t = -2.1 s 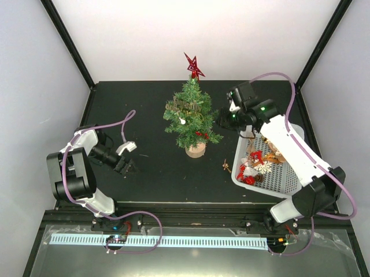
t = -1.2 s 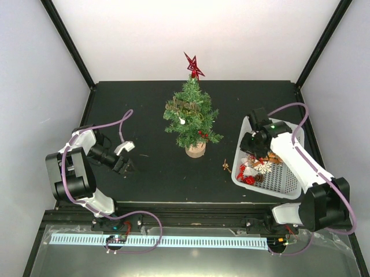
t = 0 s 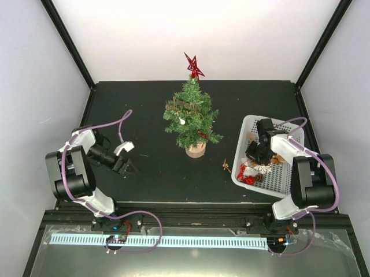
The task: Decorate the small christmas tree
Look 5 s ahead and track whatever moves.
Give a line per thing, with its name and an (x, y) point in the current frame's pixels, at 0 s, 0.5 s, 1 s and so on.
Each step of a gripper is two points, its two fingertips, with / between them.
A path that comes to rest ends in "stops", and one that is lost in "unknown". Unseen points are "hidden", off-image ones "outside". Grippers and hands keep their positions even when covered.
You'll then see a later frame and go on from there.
gold berry sprig: (252, 162) (252, 162) (253, 155) (244, 123) (229, 99) (207, 96) (201, 103) (200, 104) stops
red ribbon bow: (242, 172) (242, 172) (247, 166) (248, 168) stops
robot's right gripper: (250, 159)/(252, 161) (252, 158)/(253, 159) (257, 151)/(258, 151) (262, 128)/(263, 129) (229, 99)/(230, 99) (204, 95)/(205, 95) (203, 102)/(204, 102) (202, 102)/(203, 103) (202, 103)/(203, 103) (202, 103)/(204, 104) (202, 100)/(206, 102)

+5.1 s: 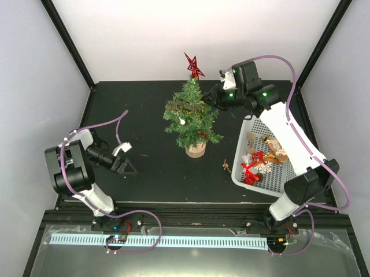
gold berry sprig: (226, 167) (226, 167) (226, 167) (226, 167) (226, 167) (226, 167) (226, 167) (226, 167) hidden hidden (236, 160)
white plastic basket of ornaments: (268, 157) (268, 157) (268, 157) (269, 157) (275, 155) (281, 154) stops
red ribbon bow: (249, 170) (249, 170) (249, 170) (251, 172) (257, 173) (263, 173) (263, 173) (264, 173) (264, 173) (264, 173) hidden
robot's left gripper: (129, 172)/(137, 173) (129, 171)/(136, 173) (127, 168)/(136, 171) (129, 165)/(137, 171) (129, 165)/(138, 172) (129, 165)/(138, 172) (129, 165)/(138, 172) (129, 165)/(138, 172) (129, 165)/(137, 172) (129, 165)/(137, 172) (129, 160)/(137, 168)
robot's right gripper: (203, 100)/(207, 101) (217, 97)/(227, 100) (234, 142)/(242, 144) (222, 174)/(229, 174) (221, 172)/(230, 173) (230, 171)/(240, 173) (227, 167)/(234, 169) (227, 172)/(233, 173) (227, 171)/(231, 172) (229, 171)/(231, 171) (236, 170)/(239, 170)

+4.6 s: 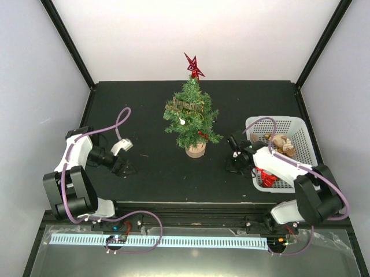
gold berry sprig: hidden (236, 160) (218, 148) (186, 145) (185, 142) hidden hidden hidden hidden hidden (186, 141)
robot's left gripper: (129, 165)/(137, 172) (129, 159)/(137, 166) (131, 160)/(138, 167) (131, 163)/(139, 171) (131, 163)/(139, 171) (131, 163)/(139, 171) (131, 163)/(139, 171) (130, 163)/(138, 171) (130, 163)/(137, 171) (130, 164)/(137, 171) (127, 153)/(135, 161)
robot's right gripper: (230, 169)/(232, 170) (239, 169)/(241, 169) (223, 157)/(225, 156) (193, 153)/(195, 151) (190, 147)/(192, 146) (192, 148)/(194, 146) (186, 144)/(187, 143) (188, 141)/(191, 140) (189, 141)/(193, 139) (191, 138)/(206, 131) (221, 135)/(241, 130)

